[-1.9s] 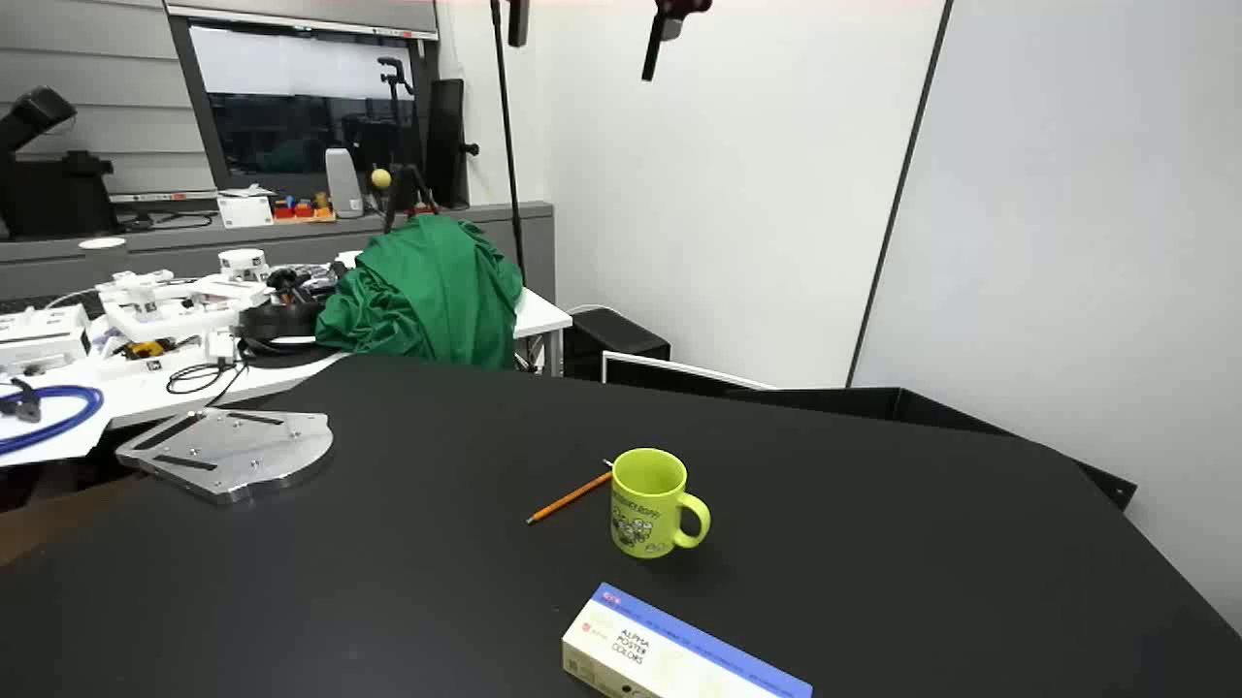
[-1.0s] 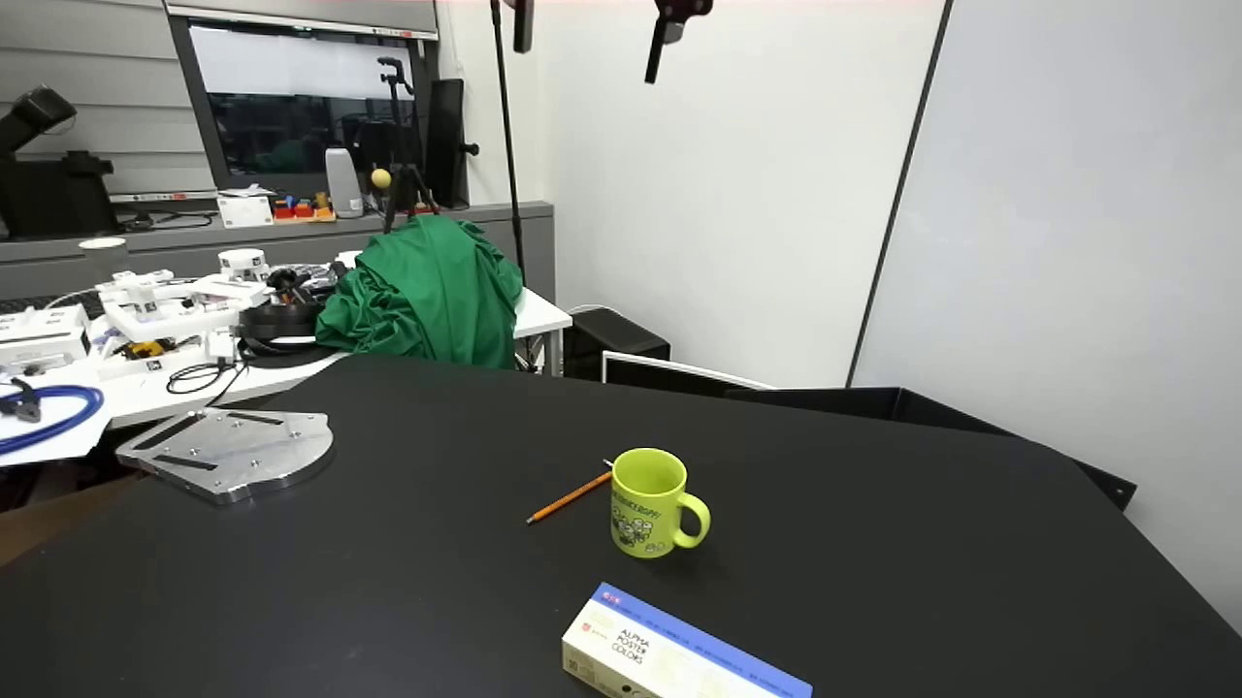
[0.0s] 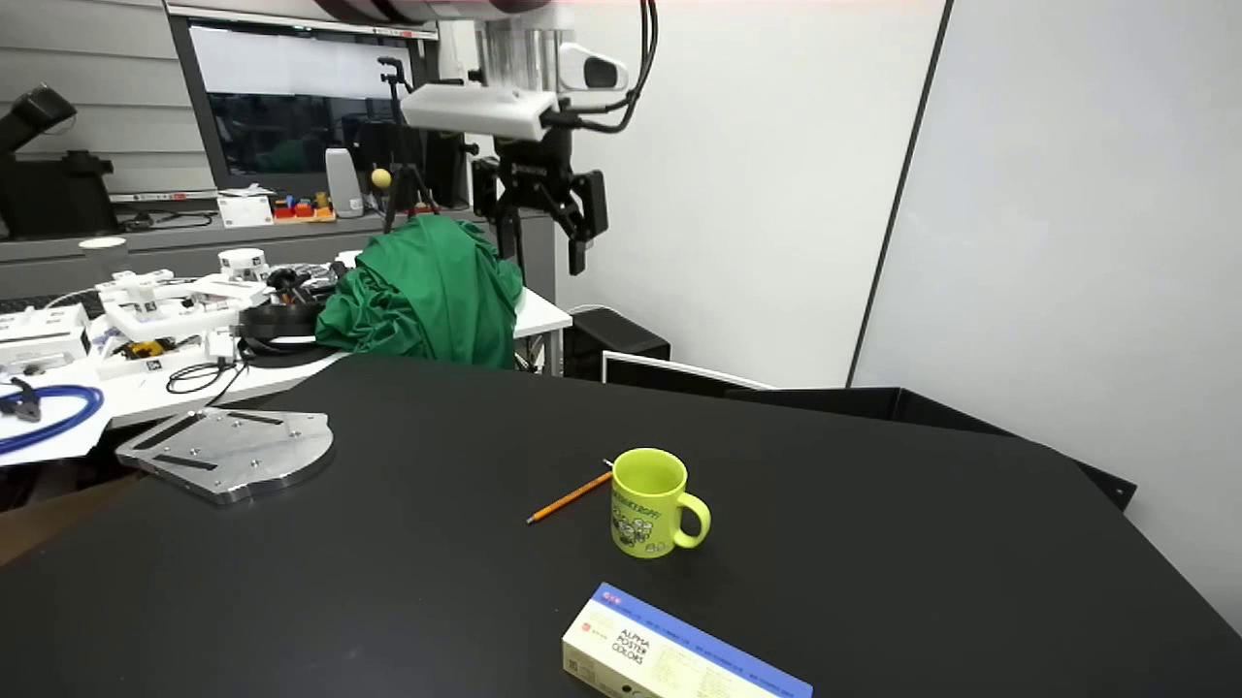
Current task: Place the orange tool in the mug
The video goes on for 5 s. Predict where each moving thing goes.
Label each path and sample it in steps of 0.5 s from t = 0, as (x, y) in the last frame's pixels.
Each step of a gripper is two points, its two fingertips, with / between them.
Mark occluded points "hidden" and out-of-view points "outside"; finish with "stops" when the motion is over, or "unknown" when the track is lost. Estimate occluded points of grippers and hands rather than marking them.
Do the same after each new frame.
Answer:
gripper: (575, 270)/(511, 256) (530, 337)/(474, 310) (530, 336)/(474, 309) (538, 351)/(483, 324) (575, 393)/(523, 365) (588, 442)/(540, 410) (583, 476)/(539, 442) (574, 495)/(531, 460) (567, 518)/(526, 482) (555, 510)/(531, 490) (549, 499)/(542, 493)

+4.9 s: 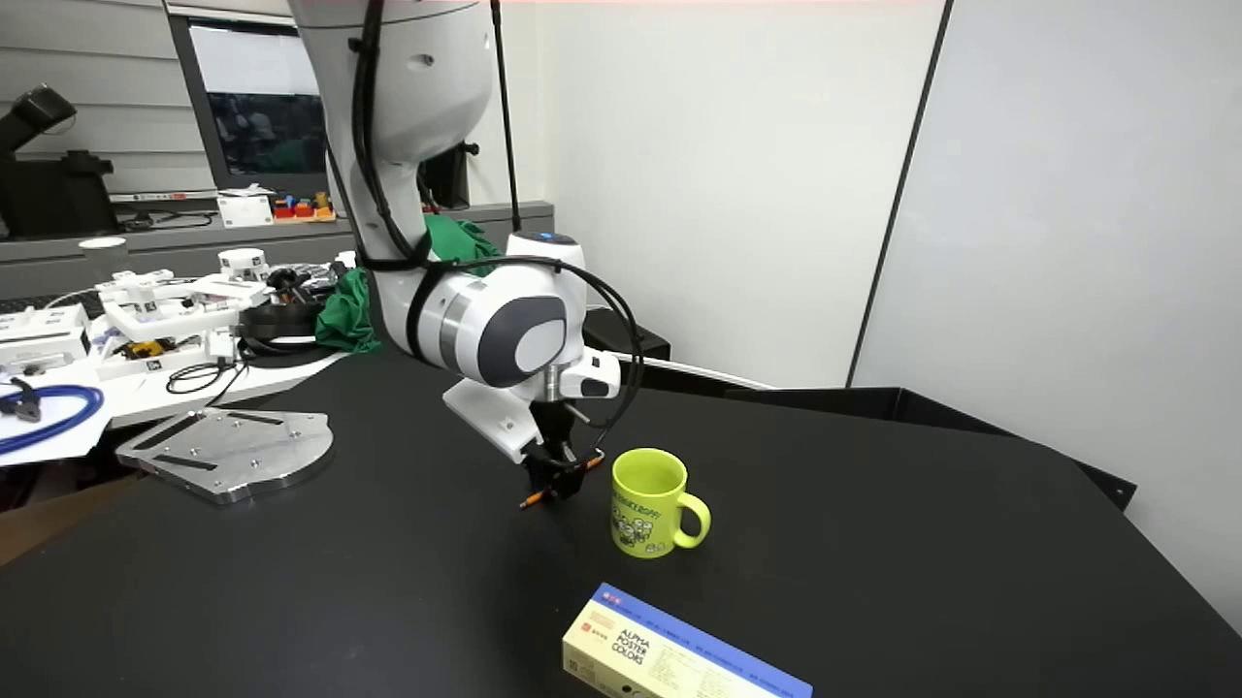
orange pencil-like tool: (561, 481) (563, 455) (569, 384) (587, 376) (606, 368) (614, 380) (615, 407) (620, 430) (633, 452) (633, 465) (633, 479)
gripper: (549, 499)/(541, 493) (549, 473)/(542, 467) (553, 400)/(546, 394) (570, 367)/(564, 360) (574, 363)/(571, 355) (596, 366)/(596, 357) (587, 397)/(589, 387) (591, 418)/(594, 409) (604, 441)/(608, 430) (598, 461)/(603, 445) (564, 398)/(571, 355)

